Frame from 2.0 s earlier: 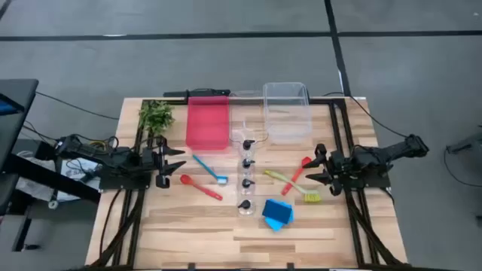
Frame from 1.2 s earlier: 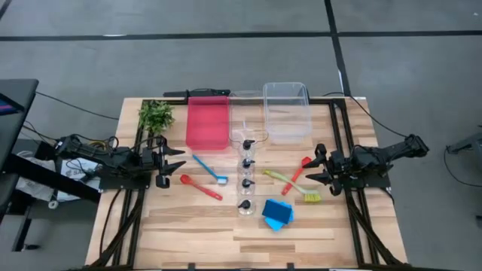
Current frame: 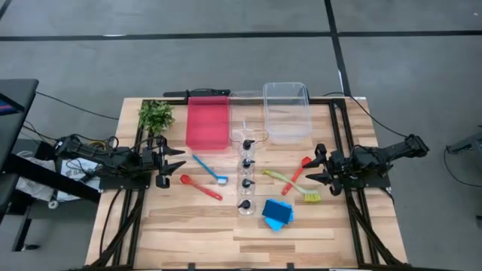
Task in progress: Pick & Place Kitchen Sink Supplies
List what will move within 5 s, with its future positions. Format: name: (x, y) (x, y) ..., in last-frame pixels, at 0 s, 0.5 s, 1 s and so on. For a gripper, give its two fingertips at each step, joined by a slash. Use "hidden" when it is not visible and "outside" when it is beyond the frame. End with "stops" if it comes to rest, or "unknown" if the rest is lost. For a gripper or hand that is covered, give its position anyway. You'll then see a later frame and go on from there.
robot's left gripper: (186, 153)/(186, 162) (185, 150)/(186, 159) (175, 146)/(172, 153) (169, 133)/(167, 140) (180, 122)/(182, 130) (191, 140)/(193, 147) (192, 148)/(194, 155) (199, 146)/(202, 153) (204, 147)/(206, 154) (210, 148)/(212, 155) (211, 146)/(213, 153)
robot's right gripper: (306, 176)/(303, 167) (306, 176)/(303, 167) (327, 159)/(322, 150) (331, 139)/(327, 132) (327, 128)/(328, 119) (310, 148)/(311, 138) (290, 159)/(291, 152) (282, 160)/(284, 154) (289, 170)/(290, 164) (295, 181)/(295, 175) (297, 179)/(298, 174)

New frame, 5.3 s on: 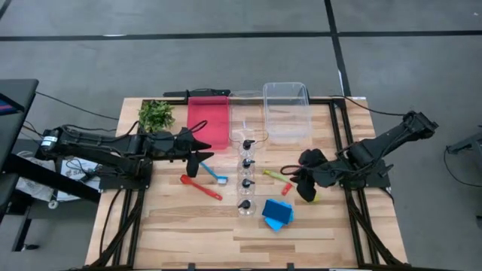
robot's left gripper: (212, 146)/(214, 153) (212, 146)/(214, 153) (212, 139)/(214, 146) (225, 137)/(225, 145) (234, 142)/(234, 149) (238, 141)/(238, 149) (239, 139)/(239, 148) (241, 138)/(241, 148) stops
robot's right gripper: (293, 180)/(294, 175) (285, 173)/(288, 168) (286, 168)/(288, 162) (295, 161)/(296, 155) (300, 157)/(301, 151) stops

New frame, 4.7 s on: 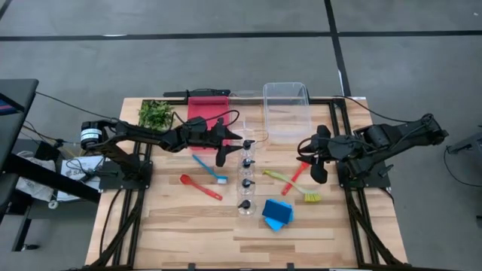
robot's left gripper: (242, 139)/(243, 148) (242, 137)/(243, 149) (244, 138)/(245, 150) (245, 138)/(245, 150) (245, 138)/(246, 150) (246, 138)/(246, 150) (246, 138)/(246, 150) (247, 137)/(247, 149) (252, 139)/(252, 150) stops

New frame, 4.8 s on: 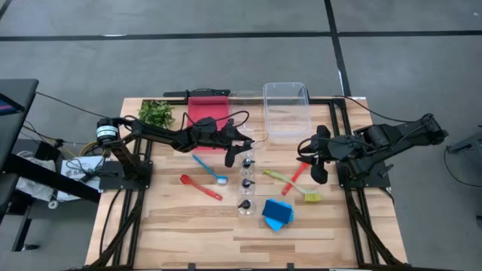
clear soap dispenser with black pump: (247, 150) (247, 150) (247, 150) (247, 151) (247, 152) (247, 152) (247, 152) (247, 149) (246, 144) (240, 133) (225, 112)
robot's left gripper: (252, 141)/(252, 148) (252, 141)/(252, 148) (252, 141)/(252, 147) (252, 143)/(253, 149) (252, 143)/(253, 150) (253, 144)/(253, 150) (253, 144)/(253, 150) (252, 140)/(252, 146) (249, 135)/(249, 142) (243, 126)/(243, 134) (223, 100)/(225, 107)

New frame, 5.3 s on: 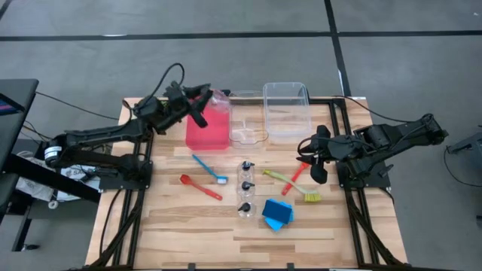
clear soap dispenser with black pump: (216, 99) (205, 95) (199, 94) (198, 97) (197, 100) (196, 102) stops
robot's left gripper: (207, 84)/(212, 89) (198, 78)/(204, 82) (202, 84)/(208, 86) (200, 88)/(205, 90) stops
robot's right gripper: (300, 157)/(301, 151) (300, 157)/(301, 151) (300, 157)/(301, 151) (300, 157)/(301, 151) (298, 158)/(299, 152) (295, 160)/(296, 154) (295, 160)/(296, 154) (299, 155)/(300, 148) (315, 152)/(315, 146) (316, 158)/(315, 153) (310, 165)/(309, 159)

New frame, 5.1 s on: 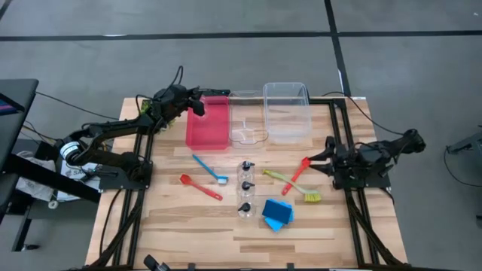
robot's left gripper: (197, 89)/(203, 92) (197, 89)/(203, 92) (197, 89)/(203, 92) (197, 89)/(203, 92) (196, 89)/(205, 95) (195, 88)/(204, 94) (193, 84)/(202, 91) (191, 83)/(201, 90) (203, 96)/(211, 106) (215, 117)/(219, 129) (223, 134)/(226, 147)

